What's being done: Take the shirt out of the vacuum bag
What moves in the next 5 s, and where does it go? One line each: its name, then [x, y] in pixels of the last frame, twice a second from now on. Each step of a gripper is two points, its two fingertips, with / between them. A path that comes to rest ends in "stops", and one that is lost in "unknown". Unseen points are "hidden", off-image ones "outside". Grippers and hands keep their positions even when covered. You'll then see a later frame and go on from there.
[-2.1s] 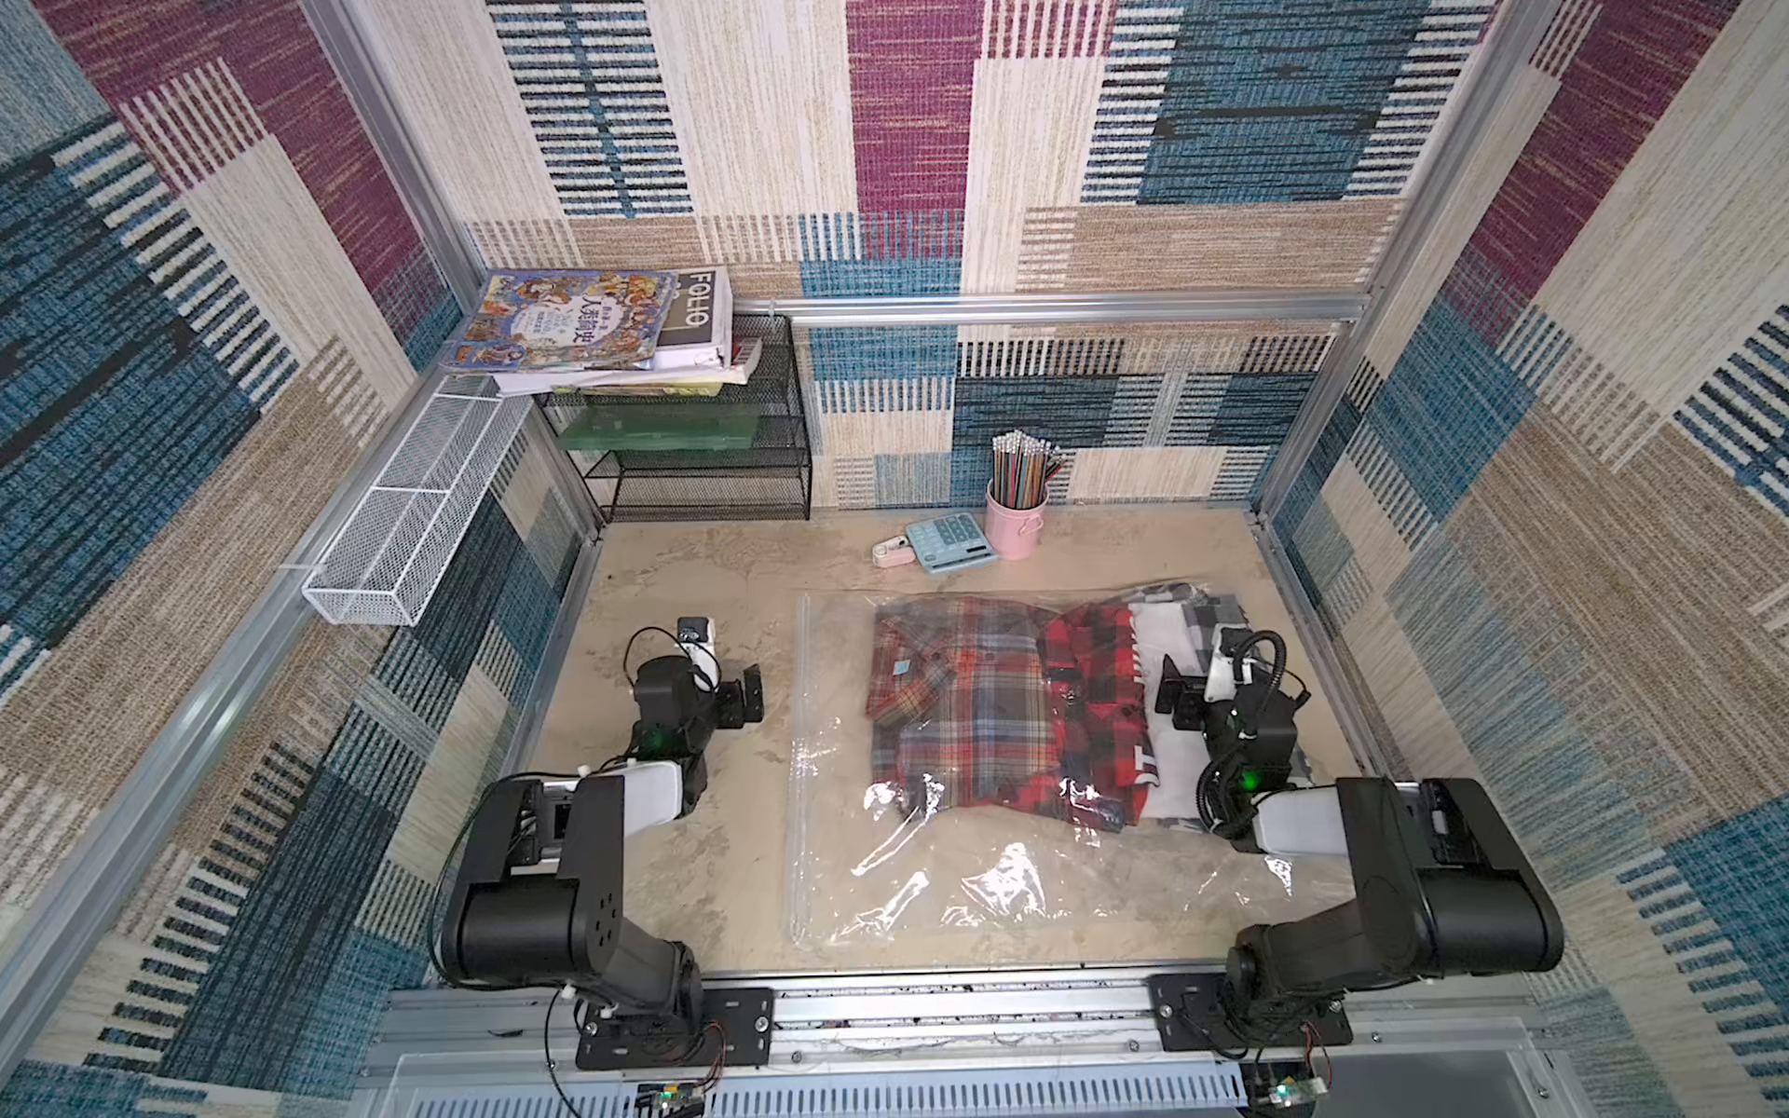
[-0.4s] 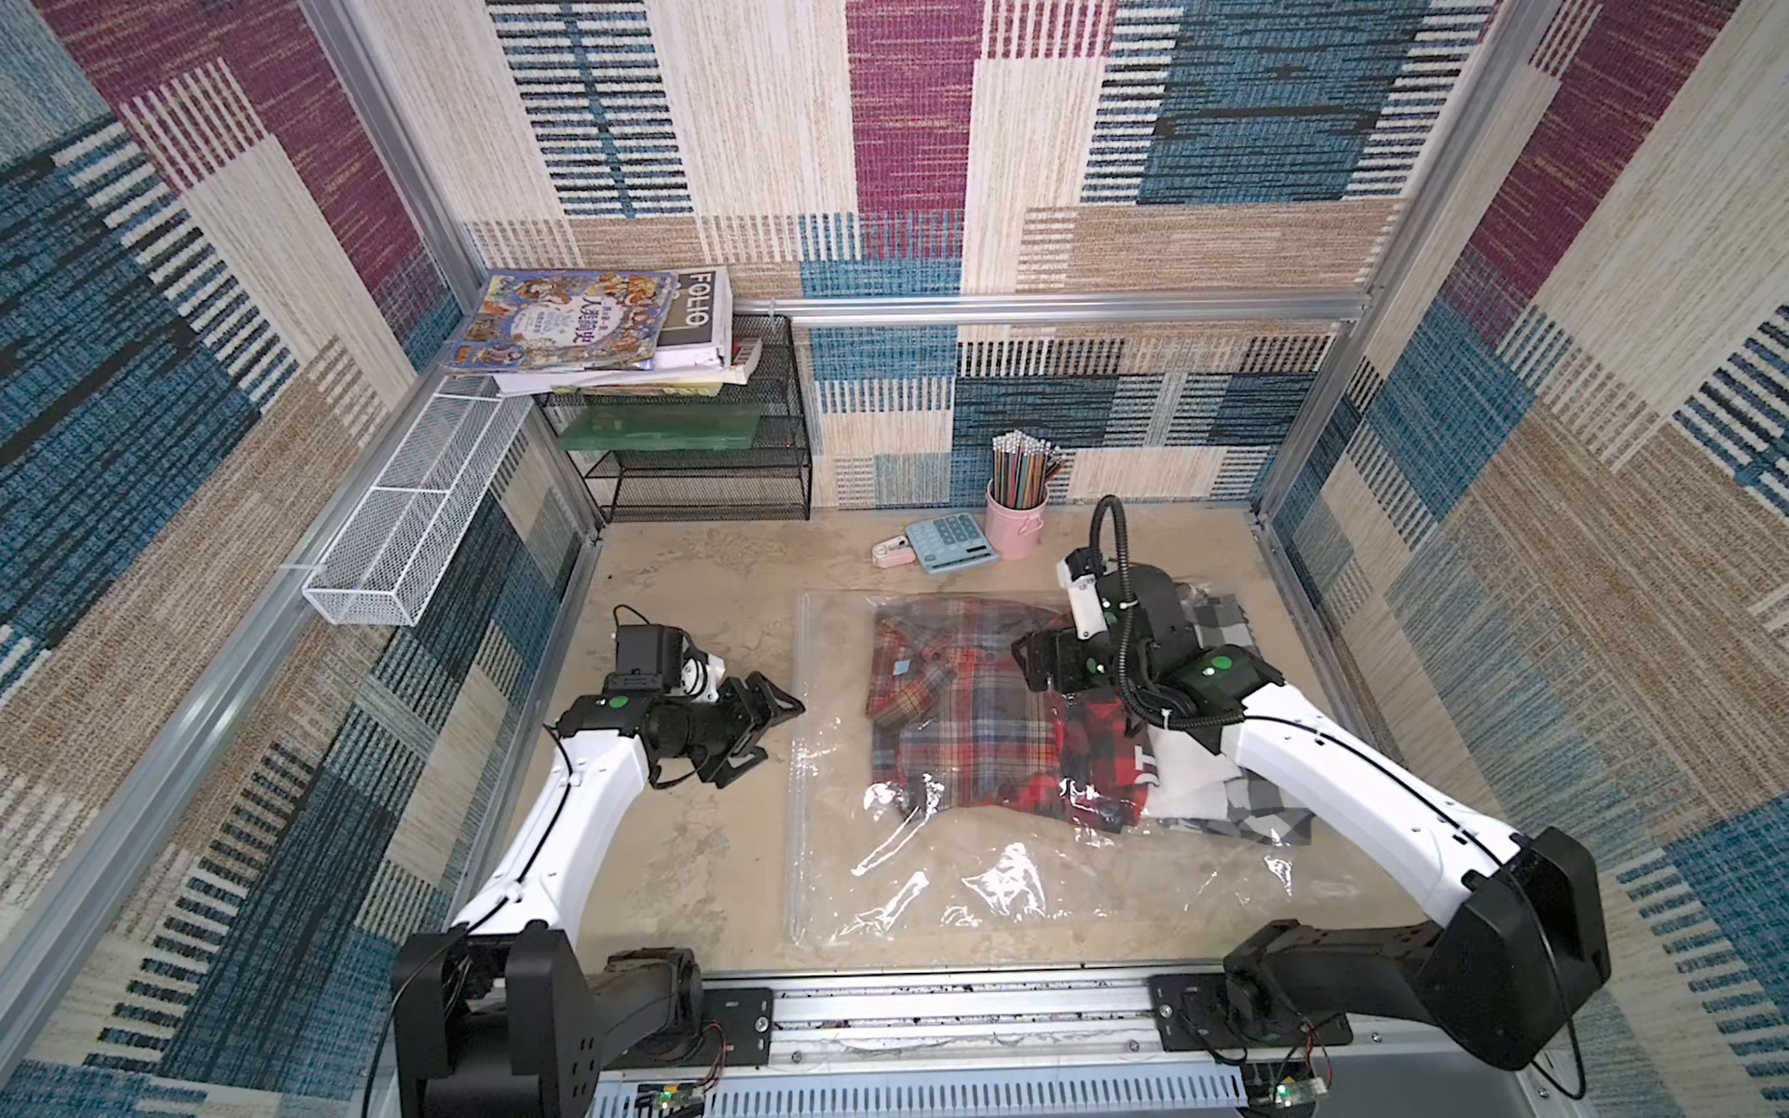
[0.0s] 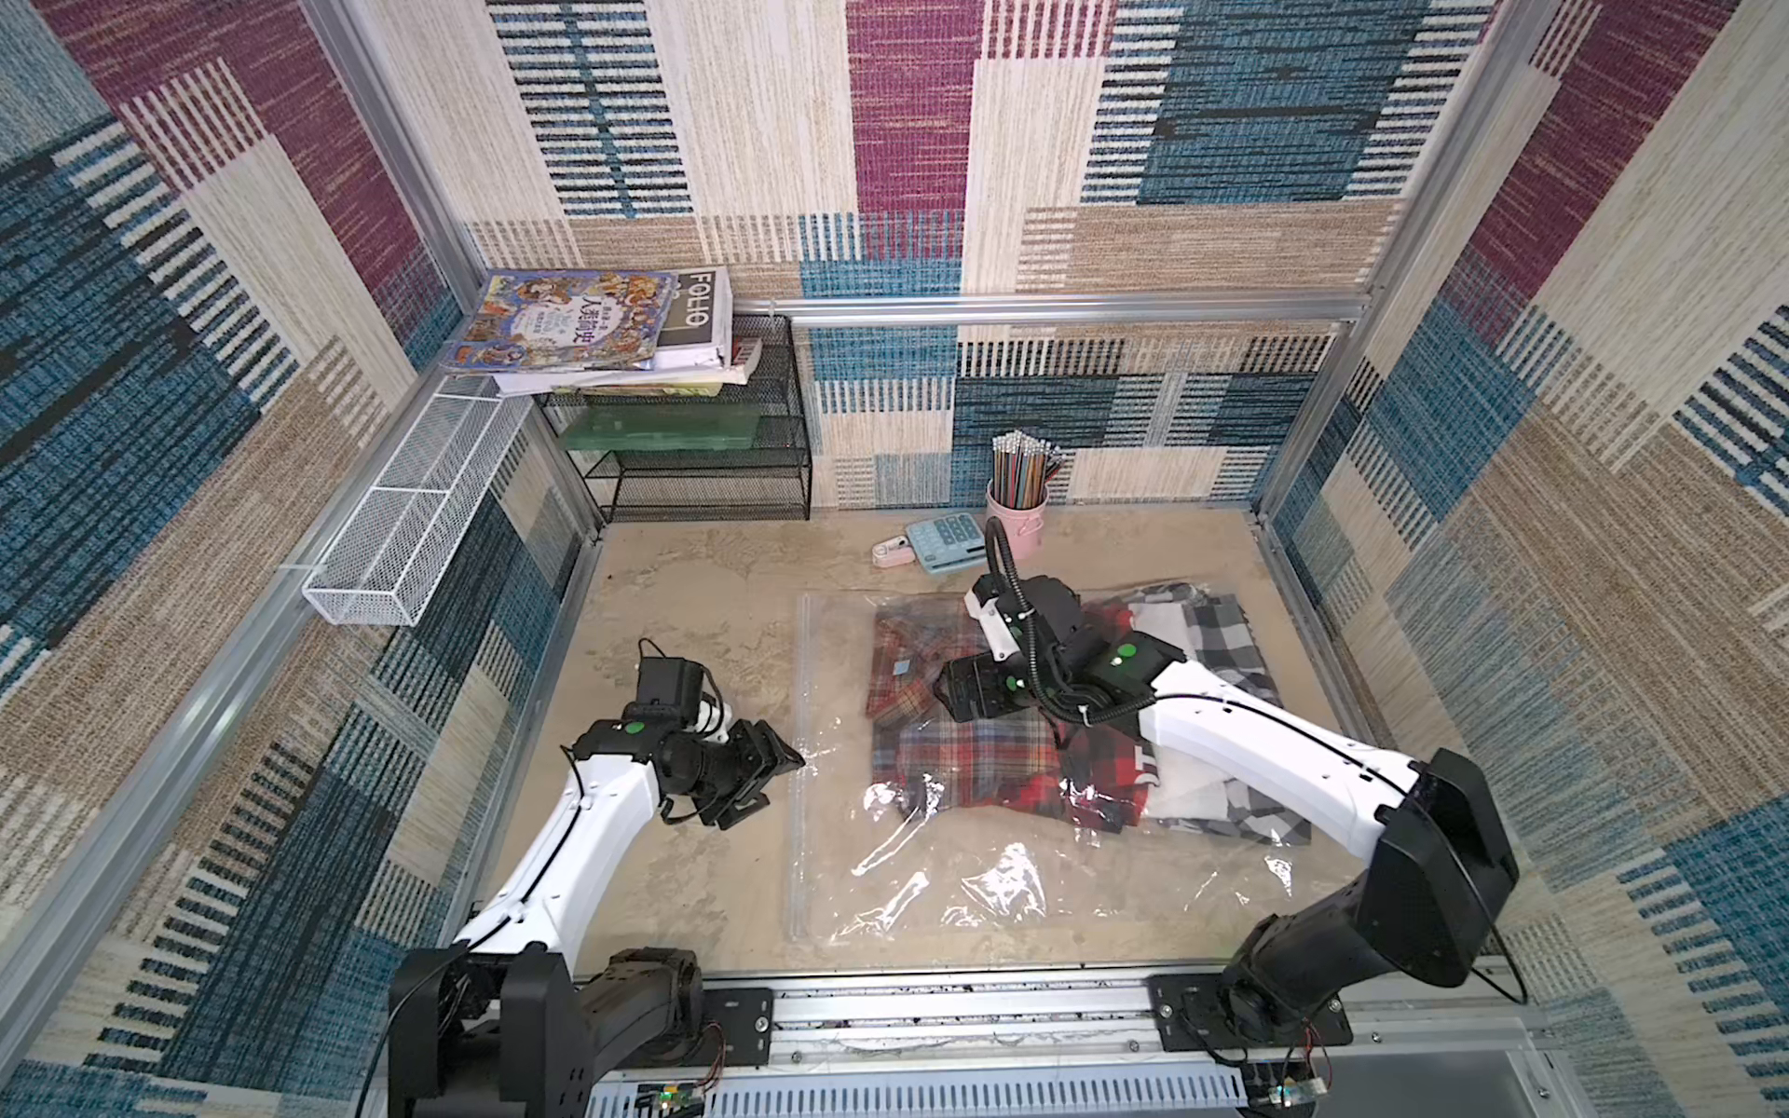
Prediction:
robot's left gripper: [769, 799]/[802, 762] [783, 778]/[811, 755] [801, 773]/[821, 758] [788, 776]/[811, 761] [802, 776]/[816, 768] [830, 765]/[831, 765] [831, 778]/[832, 777] [831, 781]/[833, 780] [832, 763]/[834, 763] [834, 752]/[840, 749] [793, 730]/[812, 719]
robot's right gripper: [937, 686]/[998, 672] [880, 688]/[941, 673] [874, 685]/[935, 671] [873, 685]/[935, 669] [873, 684]/[935, 668] [824, 678]/[885, 662] [790, 721]/[844, 705] [802, 751]/[850, 734] [809, 743]/[844, 732] [823, 737]/[824, 737] [831, 712]/[832, 712]

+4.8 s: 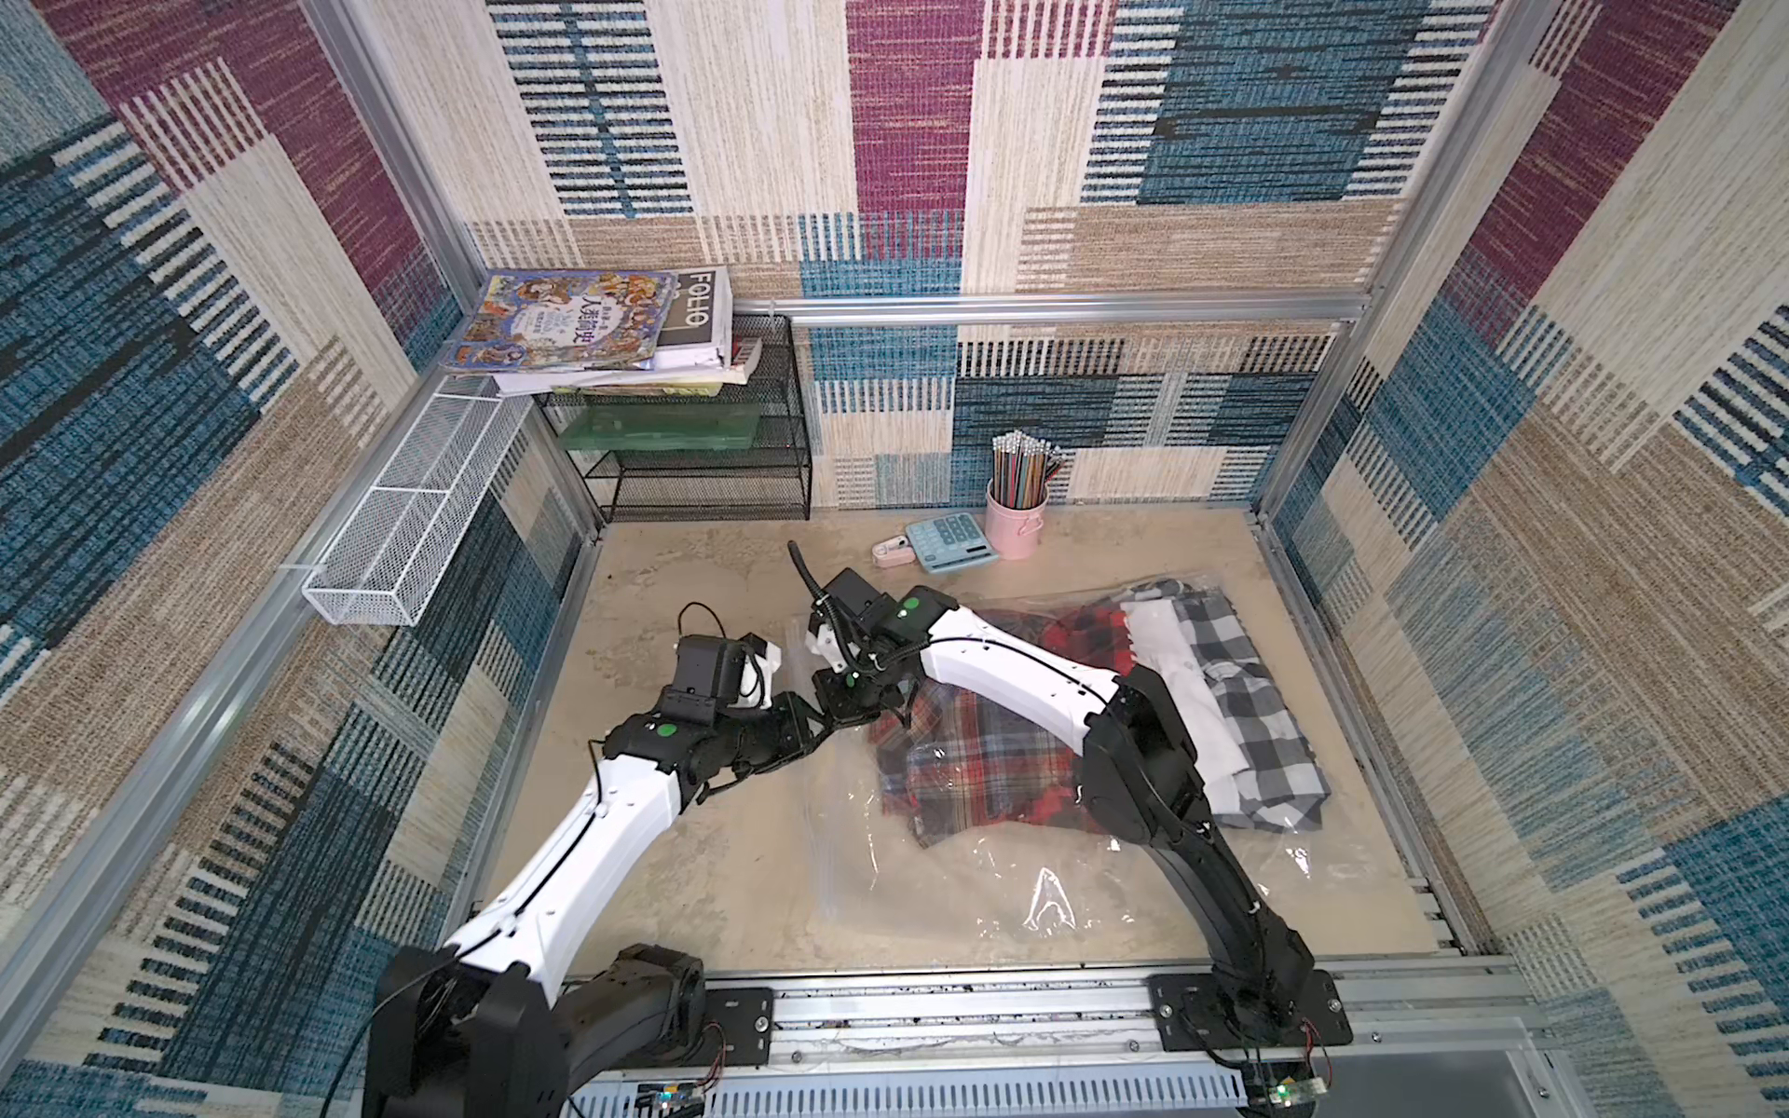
orange and grey plaid shirt: [978, 727] [978, 727] [978, 727] [978, 727] [978, 727] [978, 727] [970, 727] [944, 728] [904, 733] [866, 740] [836, 752]
robot's left gripper: [816, 737]/[834, 729] [778, 739]/[788, 730] [830, 730]/[842, 717] [855, 752]/[879, 726] [882, 741]/[907, 716] [899, 727]/[905, 722] [894, 720]/[896, 718] [867, 725]/[869, 723] [834, 730]/[836, 728] [798, 733]/[801, 731] [763, 736]/[765, 734]
robot's right gripper: [826, 726]/[827, 726] [841, 676]/[842, 676] [842, 654]/[844, 654] [843, 652]/[844, 651] [839, 651]/[840, 651] [838, 651]/[839, 651] [850, 652]/[851, 652] [881, 654]/[882, 654] [910, 652]/[911, 652] [930, 661]/[931, 661] [943, 663]/[971, 666]

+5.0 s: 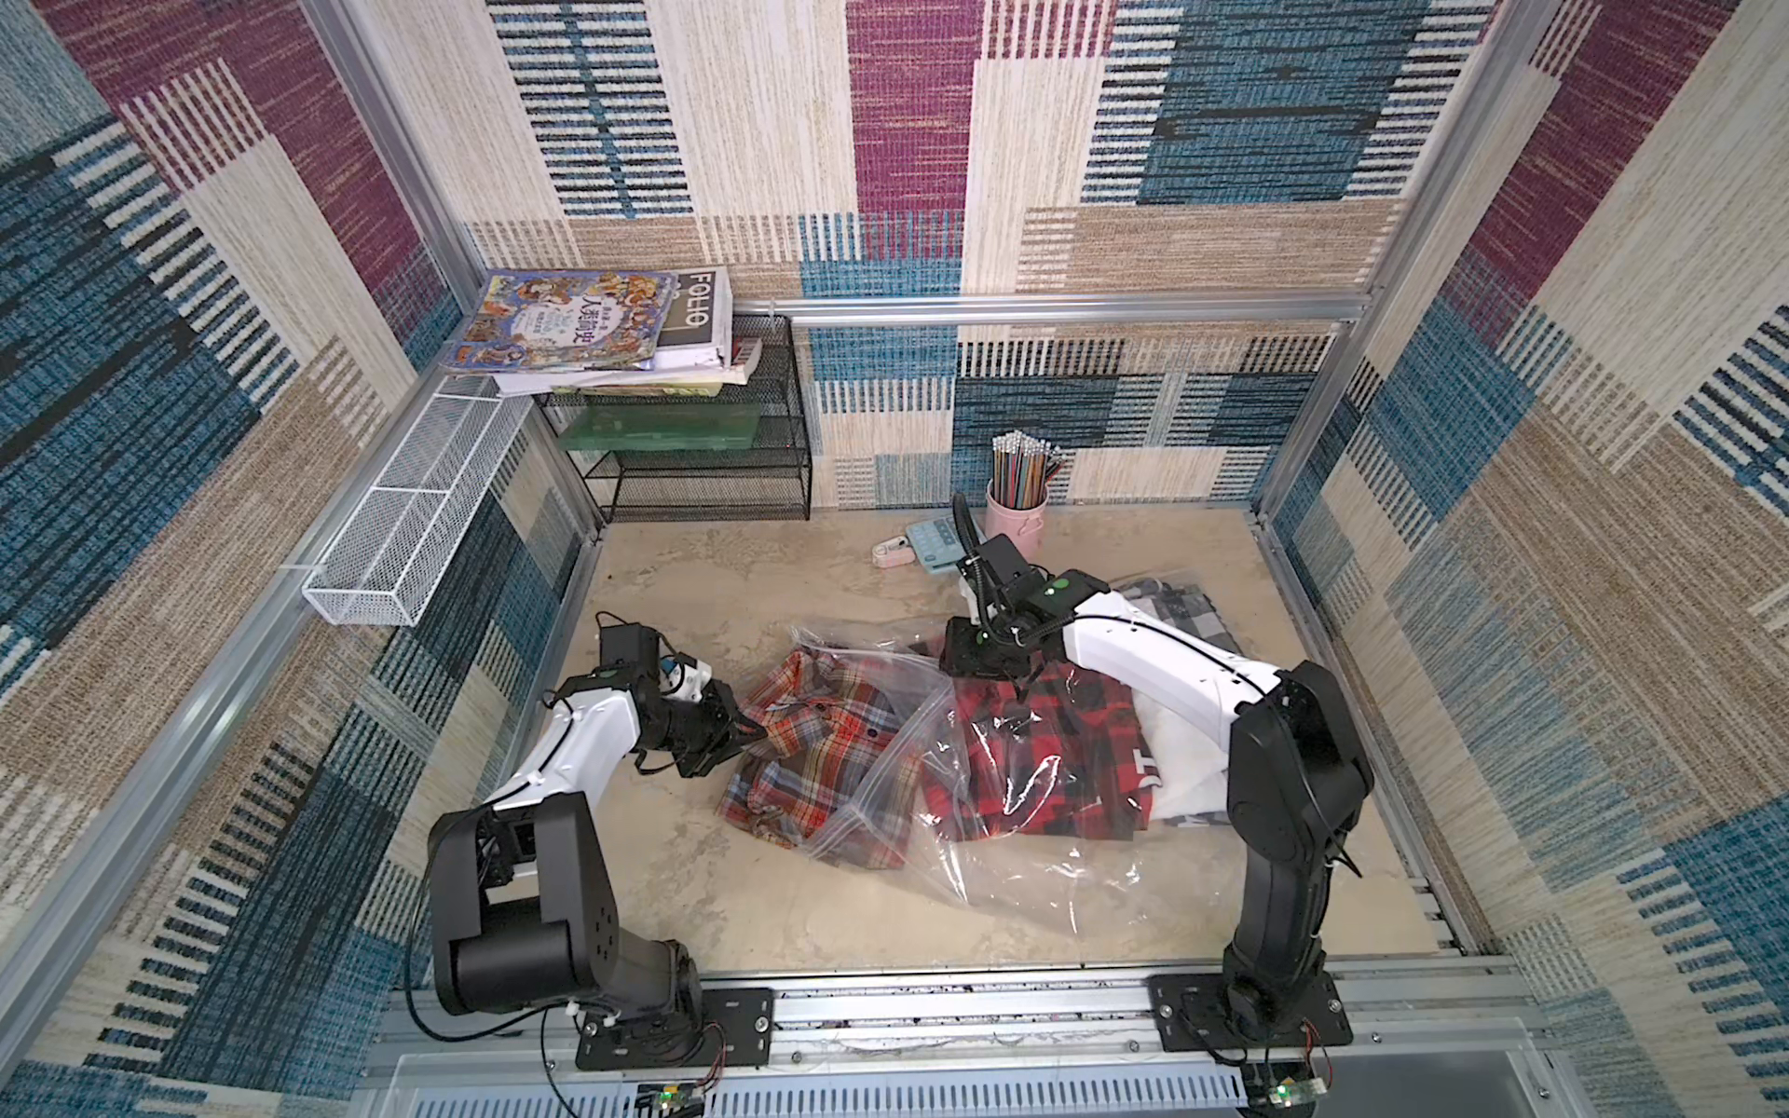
orange and grey plaid shirt: [836, 752] [822, 757] [788, 757] [735, 739] [709, 720] [702, 691] [697, 681] stops
robot's left gripper: [763, 736]/[765, 734] [749, 740]/[751, 738] [720, 742]/[723, 739] [670, 718]/[672, 715] [641, 694]/[644, 692] [666, 644]/[670, 643] [659, 601]/[689, 590] [680, 712]/[733, 679] [670, 756]/[707, 709] [647, 762]/[685, 718] [631, 743]/[675, 712]
robot's right gripper: [943, 663]/[971, 666] [931, 668]/[992, 673] [968, 677]/[1028, 687] [1025, 680]/[1084, 699] [1037, 681]/[1096, 702] [1037, 682]/[1098, 703] [1029, 685]/[1089, 703] [943, 639]/[1005, 631] [880, 655]/[940, 628] [865, 671]/[923, 638] [874, 682]/[932, 648]

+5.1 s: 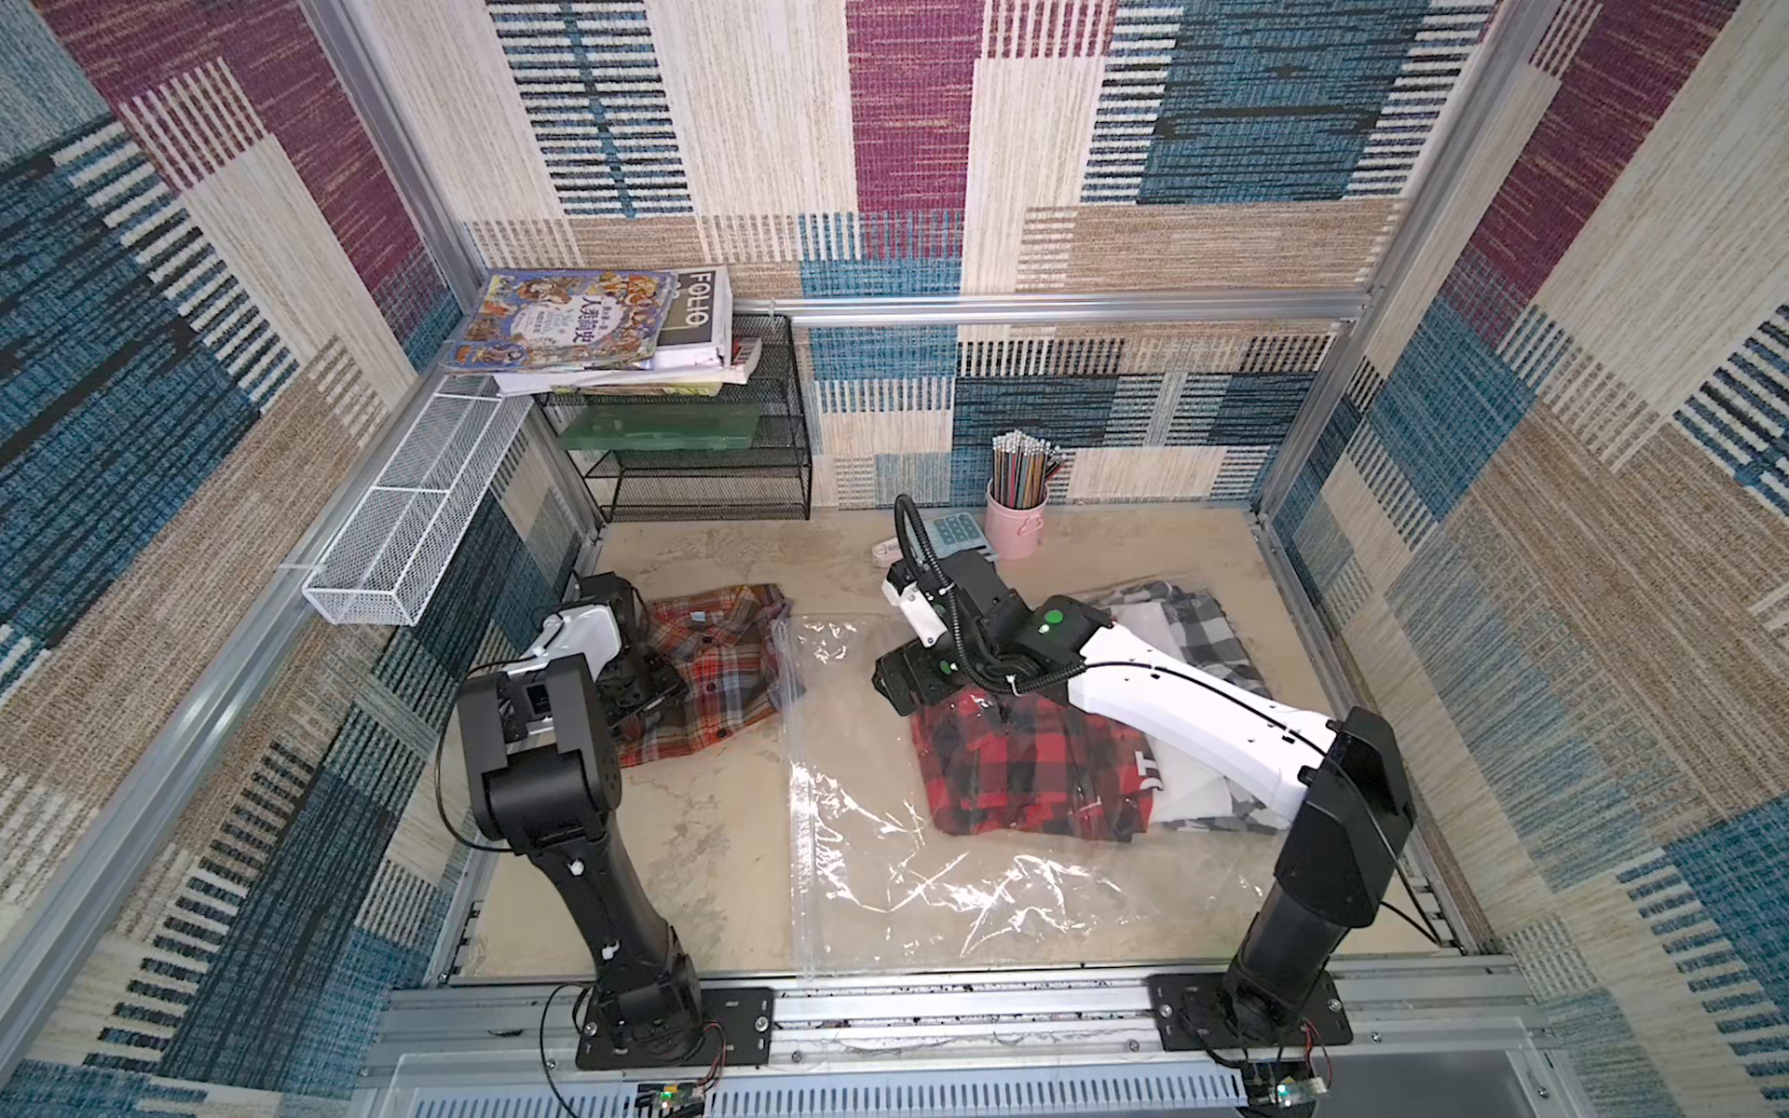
orange and grey plaid shirt: [690, 671] [716, 634] [707, 632] [711, 632] [713, 620] [711, 601] stops
robot's left gripper: [632, 737]/[676, 708] [636, 679]/[683, 660] [620, 651]/[672, 626] [701, 681]/[746, 663] [711, 683]/[751, 663] [727, 658]/[762, 631] [715, 634]/[754, 601] [714, 771]/[749, 737] [716, 785]/[733, 766] [722, 800]/[736, 784] [756, 782]/[773, 767]
robot's right gripper: [876, 683]/[933, 649] [880, 686]/[937, 654] [884, 692]/[942, 659] [891, 696]/[949, 665] [890, 695]/[949, 666] [885, 697]/[944, 668] [851, 712]/[908, 680] [754, 747]/[819, 713] [768, 748]/[832, 717] [776, 752]/[836, 717] [859, 694]/[875, 686]

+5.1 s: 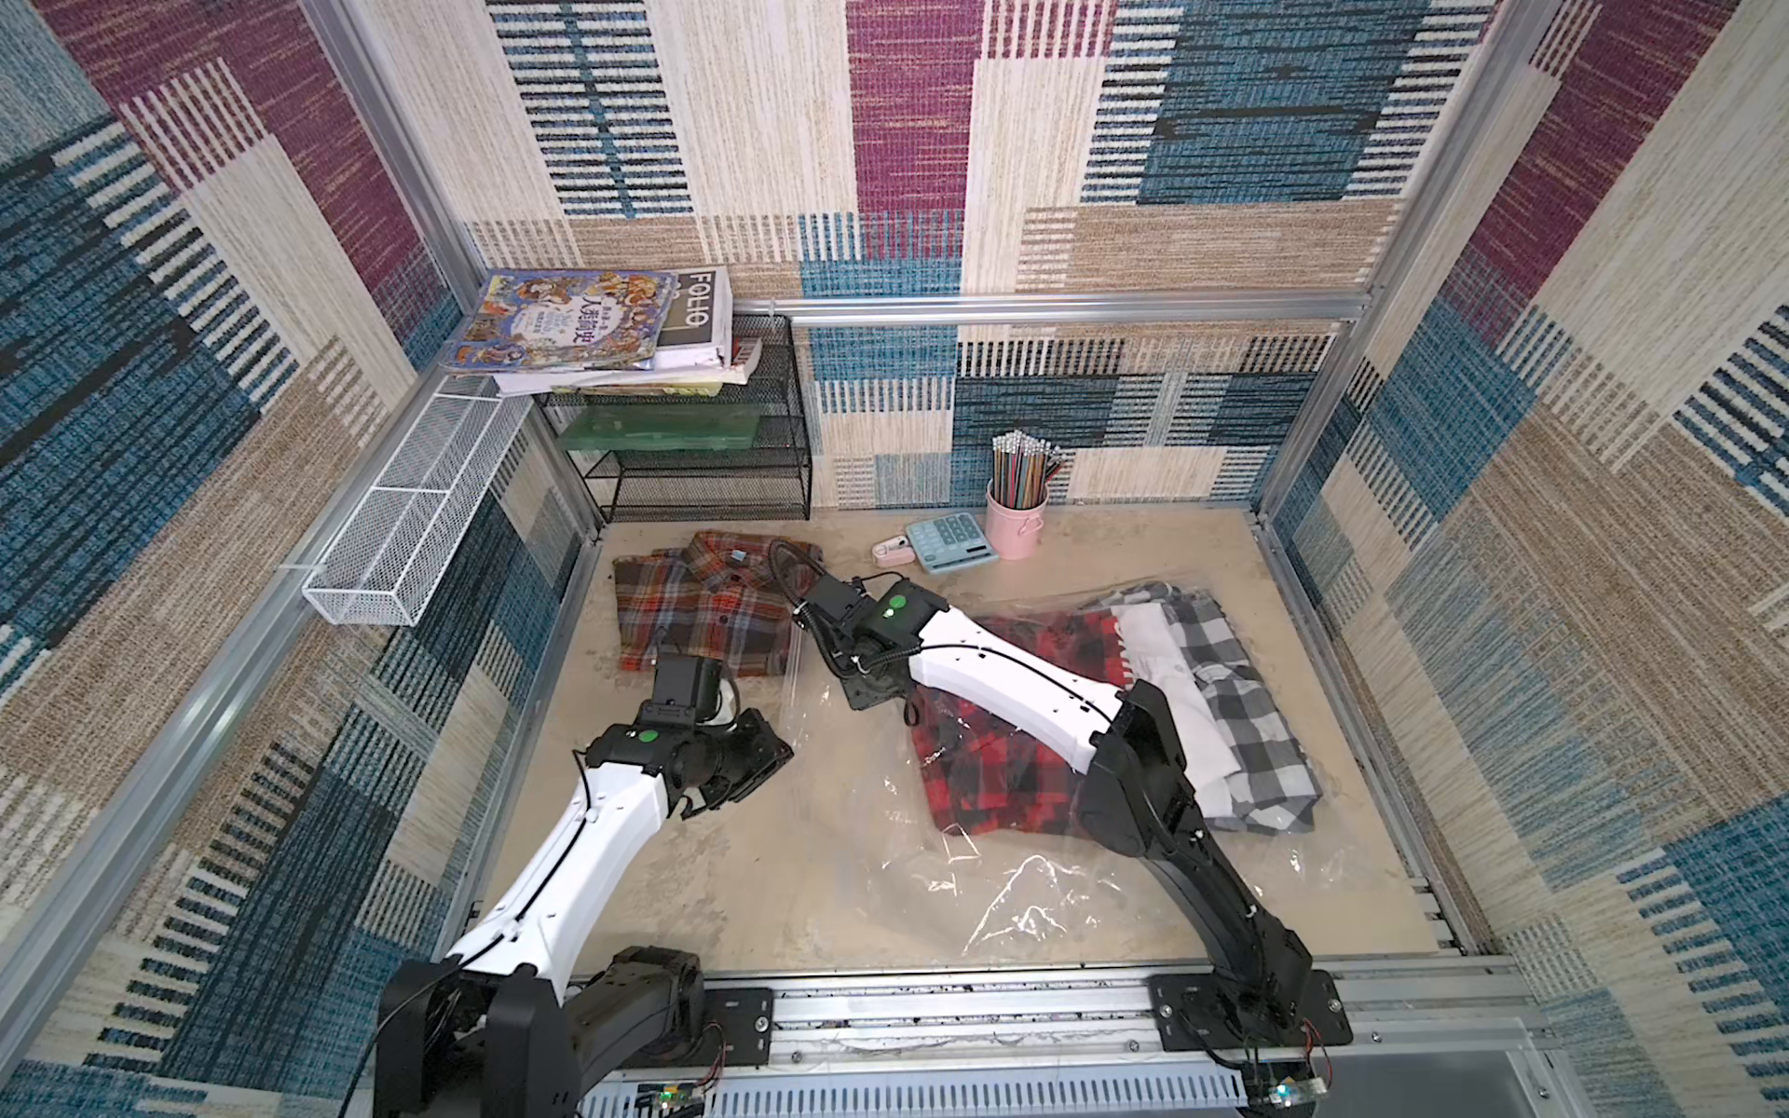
red and black checked shirt: [1006, 727] [1011, 727] [1012, 727] [1012, 727] [1015, 727] [1016, 727] [1010, 728] [1005, 729] [997, 729] [970, 731] [908, 735]
robot's left gripper: [774, 768]/[791, 753] [856, 735]/[874, 721] [892, 760]/[917, 743] [908, 760]/[944, 734] [941, 736]/[963, 719] [941, 734]/[945, 732] [936, 731]/[940, 728] [928, 741]/[933, 739] [925, 735]/[930, 733] [915, 717]/[920, 715] [860, 717]/[865, 715]
robot's right gripper: [882, 680]/[886, 679] [899, 652]/[901, 652] [900, 644]/[901, 644] [901, 639]/[903, 639] [903, 635]/[904, 635] [902, 642]/[911, 640] [978, 629]/[1046, 634] [1051, 620]/[1112, 638] [1061, 674]/[1117, 705] [1108, 695]/[1158, 740] [1126, 687]/[1175, 734]

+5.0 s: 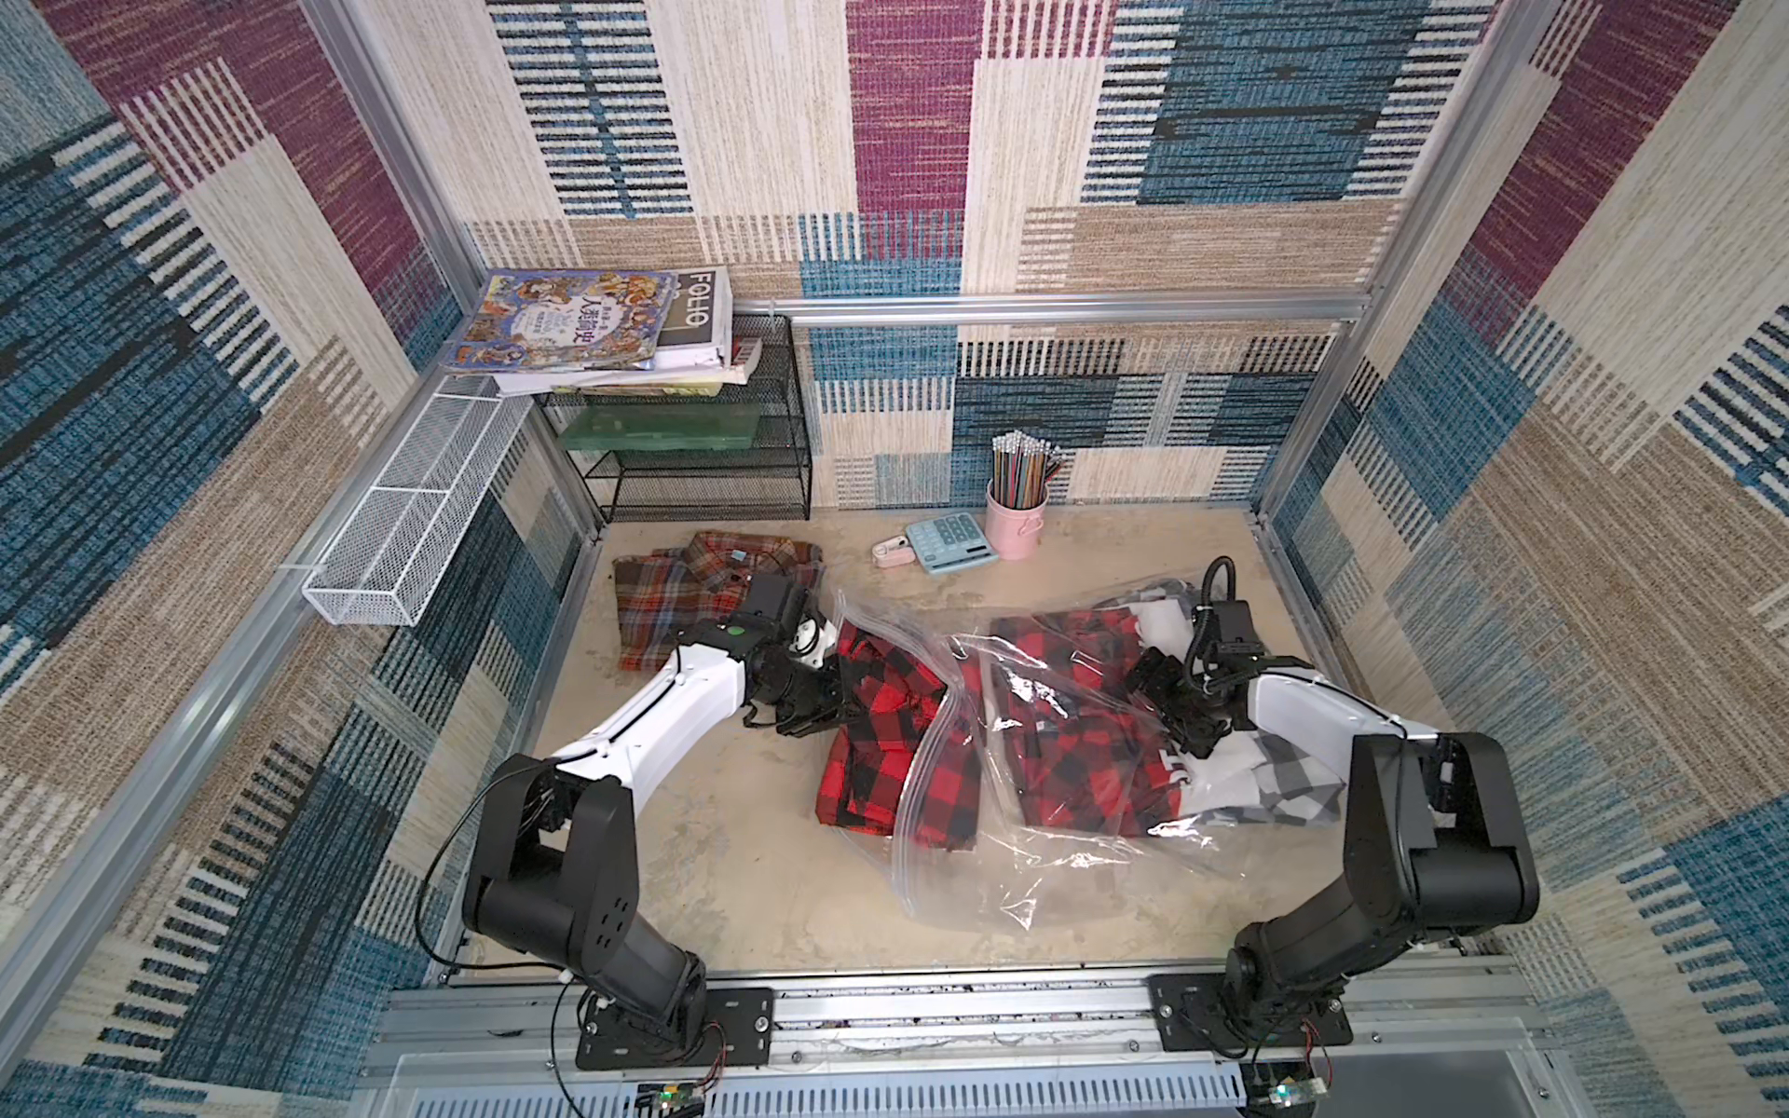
red and black checked shirt: [908, 735] [841, 738] [786, 749] [751, 735] [732, 699] [735, 643] [735, 618] stops
robot's left gripper: [860, 717]/[865, 715] [801, 718]/[806, 716] [741, 721]/[747, 721] [686, 699]/[692, 701] [689, 654]/[694, 658] [698, 603]/[703, 606] [701, 574]/[706, 577] [704, 560]/[708, 564] [701, 562]/[706, 566] [671, 530]/[732, 556] [713, 686]/[779, 677]
robot's right gripper: [1126, 687]/[1175, 734] [1137, 690]/[1188, 735] [1142, 690]/[1195, 735] [1142, 691]/[1196, 734] [1142, 691]/[1197, 733] [1141, 691]/[1197, 732] [1140, 690]/[1197, 731] [1137, 692]/[1194, 731] [1132, 693]/[1190, 730] [1121, 663]/[1178, 697] [982, 625]/[1044, 632]

